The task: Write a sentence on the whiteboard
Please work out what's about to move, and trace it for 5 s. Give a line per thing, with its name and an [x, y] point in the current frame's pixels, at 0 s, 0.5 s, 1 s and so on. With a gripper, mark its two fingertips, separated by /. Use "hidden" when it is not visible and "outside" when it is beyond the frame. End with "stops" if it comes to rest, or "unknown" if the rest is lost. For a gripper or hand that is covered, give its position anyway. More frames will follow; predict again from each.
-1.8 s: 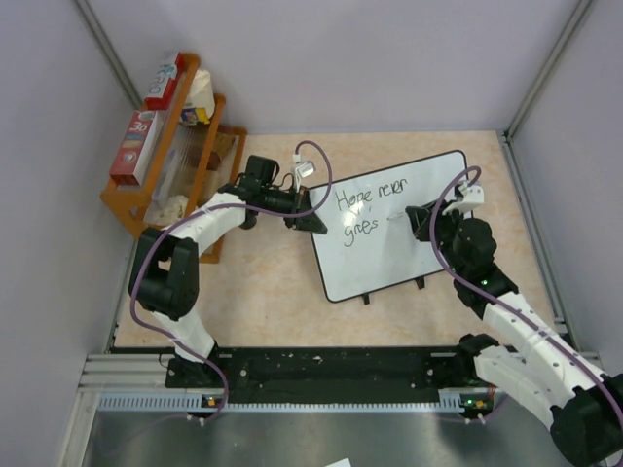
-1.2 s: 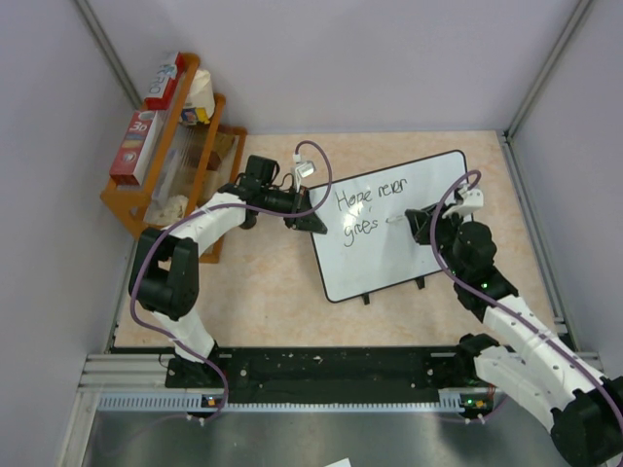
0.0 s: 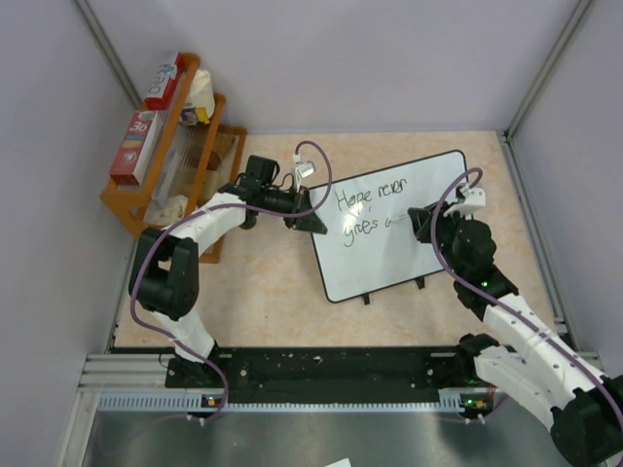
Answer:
white marker pen with black end: [421, 211] [422, 210] [421, 215] [422, 214] [424, 211] [425, 208] [426, 216] [426, 225] [426, 223] [426, 213] [428, 208]
robot's right gripper: [413, 208]/[415, 208] [413, 206]/[415, 207] [412, 211]/[414, 211] [415, 215]/[417, 215] [416, 207]/[418, 207] [417, 205]/[419, 205] [418, 211]/[420, 212] [419, 225]/[421, 225] [418, 217]/[420, 217] [418, 206]/[420, 207] [418, 204]/[420, 205]

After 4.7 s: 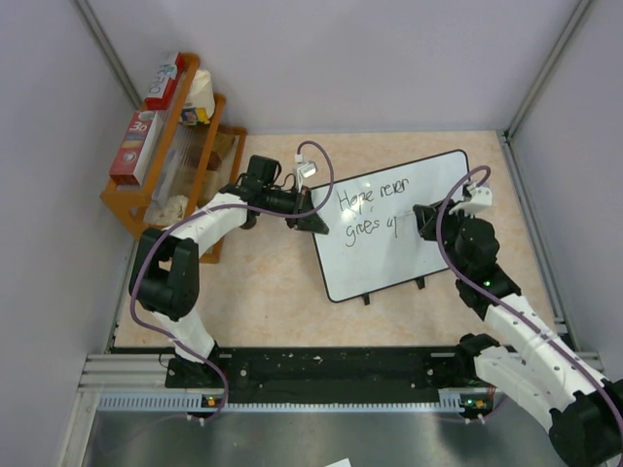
white marker pen with black end: [426, 208] [429, 209] [431, 209] [432, 210] [430, 212] [429, 214] [429, 214] [429, 217] [420, 238] [400, 282] [389, 306]
robot's left gripper: [327, 232]/[327, 232] [327, 232]/[327, 232] [327, 232]/[327, 232] [327, 232]/[327, 232] [327, 232]/[327, 232] [327, 232]/[327, 232] [321, 230]/[325, 232] [300, 233]/[318, 244] [275, 216]/[302, 230] [272, 200]/[301, 213] [271, 190]/[301, 204]
robot's right gripper: [418, 205]/[420, 206] [420, 204]/[422, 204] [425, 202]/[427, 203] [424, 207]/[426, 207] [419, 210]/[421, 210] [427, 208]/[429, 208] [425, 209]/[427, 210] [424, 211]/[426, 211] [419, 228]/[420, 228] [395, 281]/[396, 282] [387, 302]/[390, 305]

